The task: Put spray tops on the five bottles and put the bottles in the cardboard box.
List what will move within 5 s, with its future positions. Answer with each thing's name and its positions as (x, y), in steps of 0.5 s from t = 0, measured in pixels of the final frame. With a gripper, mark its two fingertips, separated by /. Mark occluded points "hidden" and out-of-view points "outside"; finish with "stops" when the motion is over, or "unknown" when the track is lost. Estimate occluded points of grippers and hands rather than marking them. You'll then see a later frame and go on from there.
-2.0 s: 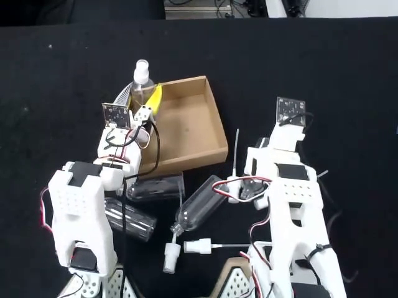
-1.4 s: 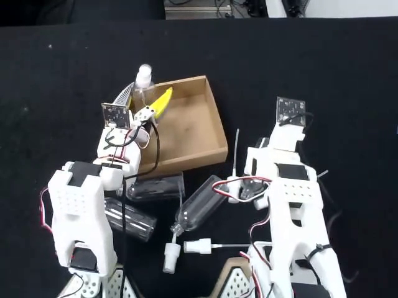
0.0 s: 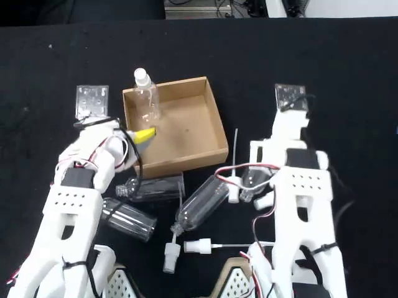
cardboard box: (175, 127) (175, 127) (174, 129) (174, 129) (174, 129) (174, 130) (173, 131) (173, 133) (174, 136) stops
clear bottle with spray top: (147, 97) (147, 97) (146, 97) (146, 97) (146, 97) (146, 98) (146, 98) (147, 100) (149, 104) (147, 107) (146, 106)
clear plastic bottle: (153, 188) (153, 188) (153, 189) (153, 189) (153, 189) (153, 189) (153, 190) (153, 192) (153, 195) stops
left gripper: (107, 132)/(155, 129) (116, 154)/(155, 150) (117, 155)/(138, 151) (120, 155)/(137, 153) (123, 155)/(135, 154) (126, 156)/(134, 155) (126, 157)/(134, 156) (126, 158)/(135, 157) (126, 159)/(141, 159) (125, 161)/(155, 164) (79, 134)/(119, 129)
right gripper: (267, 148)/(275, 148) (241, 129)/(249, 128) (228, 130)/(236, 129) (226, 134)/(235, 133) (225, 137)/(233, 136) (223, 141)/(231, 140) (223, 145)/(231, 144) (224, 150)/(232, 149) (224, 154)/(232, 152) (220, 151)/(228, 150) (200, 115)/(209, 113)

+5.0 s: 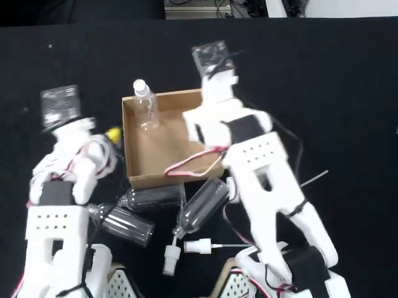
clear plastic bottle: (122, 223) (122, 223) (122, 223) (122, 223) (122, 223) (122, 223) (122, 222) (120, 216) (119, 210) (118, 207) (113, 207)
clear plastic bottle: (153, 197) (153, 197) (153, 197) (153, 197) (153, 197) (153, 197) (154, 198) (159, 198) (163, 199) stops
clear plastic bottle: (201, 207) (201, 207) (201, 207) (201, 207) (201, 207) (201, 207) (202, 207) (204, 210) (207, 213) stops
white spray top: (211, 246) (211, 246) (211, 246) (211, 246) (211, 246) (211, 246) (212, 247) (213, 255) (214, 263) (215, 268) (215, 268)
left gripper: (79, 134)/(119, 129) (69, 137)/(85, 132) (72, 142)/(83, 137) (72, 142)/(83, 137) (72, 142)/(83, 137) (67, 157)/(89, 157) (66, 184)/(107, 189) (64, 185)/(104, 190) (62, 187)/(102, 191) (70, 188)/(112, 191) (85, 193)/(126, 193)
right gripper: (200, 115)/(209, 113) (172, 111)/(180, 109) (167, 117)/(175, 115) (152, 120)/(160, 118) (152, 117)/(160, 115) (194, 112)/(208, 108) (232, 133)/(243, 131) (232, 140)/(244, 137) (233, 146)/(244, 143) (234, 150)/(244, 147) (234, 150)/(244, 147)

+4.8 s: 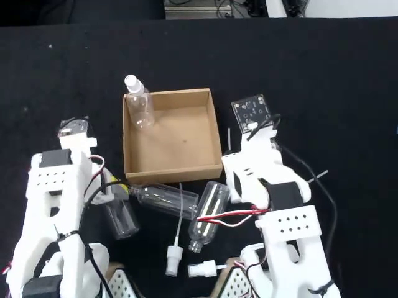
clear plastic bottle: (118, 207) (106, 209) (78, 206) (49, 204) (29, 203) (34, 206) (36, 207) (37, 208) (23, 208) (16, 209) (17, 215)
left gripper: (84, 190)/(129, 191) (87, 197)/(123, 196) (62, 204)/(95, 203) (36, 210)/(68, 209) (17, 215)/(48, 215) (22, 212)/(58, 214) (23, 208)/(54, 211) (25, 208)/(55, 214) (10, 206)/(40, 210) (3, 204)/(34, 206) (5, 210)/(35, 220)
right gripper: (234, 150)/(244, 147) (234, 150)/(244, 147) (234, 150)/(244, 147) (234, 151)/(244, 148) (234, 151)/(244, 148) (234, 151)/(244, 148) (234, 151)/(244, 148) (234, 151)/(244, 148) (234, 155)/(244, 150) (234, 179)/(240, 170) (233, 195)/(236, 184)

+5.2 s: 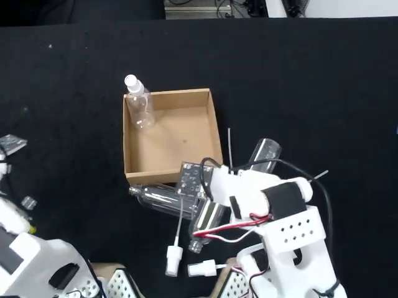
clear plastic bottle: (17, 219) (17, 218) (31, 190) (37, 190) (45, 182) (57, 178) (62, 175) (63, 176) (63, 177) stops
clear plastic bottle: (260, 169) (260, 169) (260, 169) (260, 169) (260, 169) (260, 169) (264, 172) (273, 177) (281, 181) (275, 176) (275, 176)
white spray top: (279, 196) (279, 196) (279, 196) (279, 196) (279, 196) (279, 196) (279, 196) (285, 205) (293, 221) stops
left gripper: (6, 215)/(35, 231) (6, 214)/(34, 230) (18, 189)/(48, 188) (20, 176)/(47, 165) (24, 166)/(47, 154) (35, 159)/(58, 147) (38, 156)/(62, 144) (39, 157)/(63, 145) (39, 158)/(63, 146) stops
right gripper: (231, 196)/(234, 185) (214, 216)/(215, 205) (231, 187)/(238, 178) (241, 174)/(251, 169) (248, 167)/(259, 165) (238, 161)/(250, 160) (235, 159)/(246, 158) (249, 164)/(260, 163) (268, 170)/(279, 169) (279, 190)/(288, 183) (293, 207)/(300, 193)

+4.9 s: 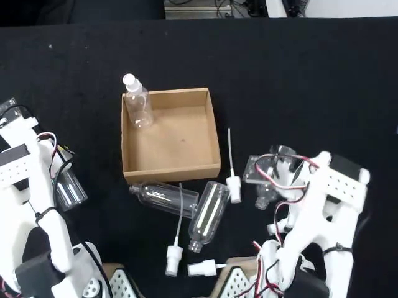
clear plastic bottle: (64, 179) (64, 179) (64, 179) (64, 179) (64, 179) (64, 179) (64, 179) (63, 179) (64, 173) (83, 155) (106, 140)
white spray top: (293, 223) (297, 218) (301, 214) (302, 214) (306, 222) (320, 212) (334, 201) (337, 203) (333, 192) (280, 121) (227, 59)
left gripper: (40, 160)/(64, 148) (40, 160)/(64, 148) (40, 160)/(64, 148) (40, 160)/(64, 148) (40, 160)/(64, 148) (40, 160)/(64, 148) (40, 160)/(64, 148) (40, 159)/(63, 147) (40, 152)/(64, 140) (63, 138)/(93, 130) (90, 126)/(124, 124)
right gripper: (292, 207)/(298, 193) (298, 208)/(307, 194) (303, 209)/(315, 194) (297, 213)/(310, 198) (292, 219)/(302, 208) (309, 210)/(321, 205) (329, 202)/(342, 201) (331, 202)/(344, 201) (326, 185)/(341, 185) (271, 114)/(293, 111) (215, 51)/(244, 46)

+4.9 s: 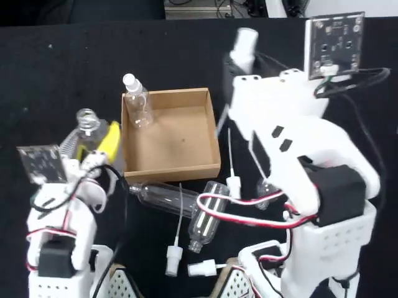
clear plastic bottle: (98, 140) (136, 143) (139, 143) (139, 143) (139, 143) (135, 140) (131, 136) (133, 133) (137, 133) (138, 132) (137, 130)
white spray top: (239, 65) (180, 35) (144, 50) (136, 70) (131, 111) (126, 119) (120, 116) (124, 113) (132, 112) (134, 111) (132, 108)
left gripper: (81, 126)/(116, 122) (124, 126)/(157, 129) (126, 125)/(160, 129) (127, 125)/(160, 129) (127, 125)/(160, 129) (121, 121)/(155, 122) (113, 116)/(149, 114) (116, 113)/(151, 112) (124, 115)/(155, 116) stops
right gripper: (228, 57)/(256, 53) (165, 28)/(197, 19) (128, 47)/(158, 32) (120, 68)/(145, 53) (128, 94)/(152, 71) (189, 103)/(207, 91) (232, 112)/(244, 110) (231, 119)/(243, 116) stops

